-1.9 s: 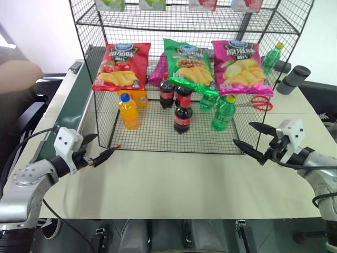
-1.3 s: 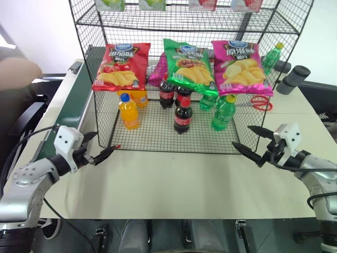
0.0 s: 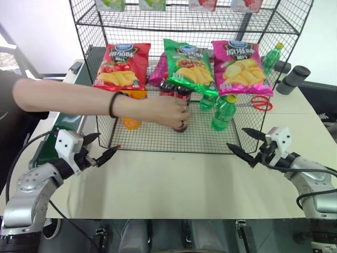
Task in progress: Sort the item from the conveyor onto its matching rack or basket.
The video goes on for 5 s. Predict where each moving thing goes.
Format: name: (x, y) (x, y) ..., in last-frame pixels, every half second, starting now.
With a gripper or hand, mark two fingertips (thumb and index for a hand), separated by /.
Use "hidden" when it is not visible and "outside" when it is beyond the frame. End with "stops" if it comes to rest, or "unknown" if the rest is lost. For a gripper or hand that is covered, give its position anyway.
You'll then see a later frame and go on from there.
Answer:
cola bottle with red cap: (183, 116) (63, 52) (56, 31) (86, 39) (86, 47) (84, 53) (78, 60) (74, 67) (69, 75) (64, 85) (58, 95)
left gripper: (101, 133)/(118, 146) (98, 134)/(116, 146) (91, 132)/(111, 142) (73, 127)/(95, 135) (51, 124)/(76, 128) (50, 125)/(77, 125) (51, 126)/(77, 126) (52, 126)/(79, 126) (53, 126)/(79, 125) (49, 123)/(75, 123) (44, 125)/(71, 122)
right gripper: (242, 129)/(226, 143) (239, 126)/(224, 141) (233, 125)/(219, 141) (227, 123)/(212, 138) (220, 122)/(205, 137) (206, 118)/(192, 132) (195, 122)/(182, 138) (194, 122)/(180, 139) (191, 124)/(178, 141) (191, 124)/(177, 140) (180, 129)/(168, 149)
human hand: (182, 100)/(189, 102) (40, 30)/(59, 20) (38, 26)/(50, 11) (74, 25)/(83, 17) outside outside outside outside outside outside outside

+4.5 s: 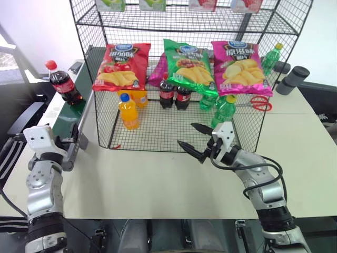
cola bottle with red cap: (64, 85) (58, 95) (52, 107) (48, 119) (74, 125) (109, 130) (146, 135) (161, 138) (165, 135) (171, 124) (176, 117)
left gripper: (49, 123)/(75, 123) (44, 125)/(71, 122) (42, 127)/(68, 123) (43, 127)/(67, 123) (69, 131)/(92, 132) (101, 135)/(124, 143) (137, 137)/(158, 152) (154, 137)/(169, 156) (156, 136)/(168, 158) (141, 132)/(153, 150) (124, 126)/(140, 141)
right gripper: (191, 124)/(177, 140) (180, 129)/(168, 149) (175, 132)/(164, 153) (174, 132)/(164, 154) (173, 129)/(163, 150) (172, 124)/(162, 144) (168, 124)/(159, 143) (167, 129)/(156, 145) (167, 128)/(156, 141) (175, 119)/(162, 129) (182, 113)/(167, 119)

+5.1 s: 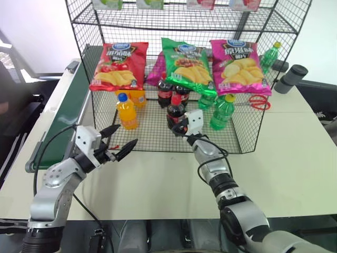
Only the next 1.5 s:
left gripper: (121, 125)/(138, 139) (122, 122)/(140, 137) (120, 122)/(138, 135) (100, 128)/(118, 141)
right gripper: (183, 112)/(168, 117) (189, 111)/(164, 114) (196, 113)/(181, 125) (246, 123)/(231, 139)

